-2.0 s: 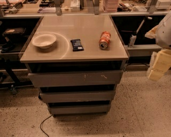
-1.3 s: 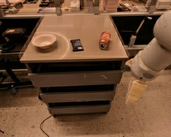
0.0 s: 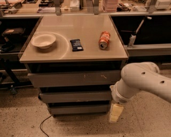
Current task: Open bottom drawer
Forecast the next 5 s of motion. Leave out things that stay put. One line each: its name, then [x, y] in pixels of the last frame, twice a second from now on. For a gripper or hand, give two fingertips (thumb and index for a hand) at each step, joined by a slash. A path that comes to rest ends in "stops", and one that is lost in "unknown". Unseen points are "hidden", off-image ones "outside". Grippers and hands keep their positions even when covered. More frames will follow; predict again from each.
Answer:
robot gripper with yellow fingers: [110, 87]/[112, 122] [106, 92]/[106, 124] [104, 94]/[104, 125] [100, 98]/[99, 128] [96, 101]/[95, 129] [94, 103]/[91, 128] [93, 104]/[89, 128] [92, 103]/[89, 126] [92, 102]/[88, 124] [93, 103]/[89, 124] [94, 104]/[90, 125]
human hand: outside outside outside outside outside [1, 105]/[0, 106] [4, 102]/[1, 103] outside outside outside outside

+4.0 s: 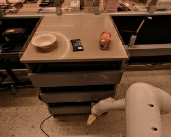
gray drawer: [79, 104] [79, 104] [79, 104] [79, 104] [79, 104] [79, 104] [79, 104] [79, 105] [79, 108] [79, 110] [79, 115]
robot gripper with yellow fingers: [92, 102]/[88, 124] [93, 103]/[89, 124] [94, 104]/[90, 125] [95, 104]/[91, 125] [95, 102]/[92, 123] [93, 103]/[90, 123] [92, 104]/[89, 124] [92, 106]/[90, 126] [93, 108]/[91, 128] [97, 112]/[94, 133] [102, 117]/[98, 136]

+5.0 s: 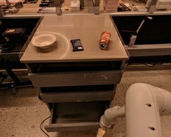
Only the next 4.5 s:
gray drawer: [79, 115] [79, 116] [79, 117] [79, 118] [79, 119] [79, 120] [79, 122] [79, 123] [79, 124] [80, 125]
robot gripper with yellow fingers: [102, 117]/[98, 136] [101, 119]/[98, 136] [99, 120]/[98, 136] [102, 122]/[101, 136] [105, 125]/[104, 136] [108, 127]/[106, 136] [110, 129]/[108, 136] [111, 131]/[109, 136] [112, 134]/[110, 136] [113, 136]/[112, 136]

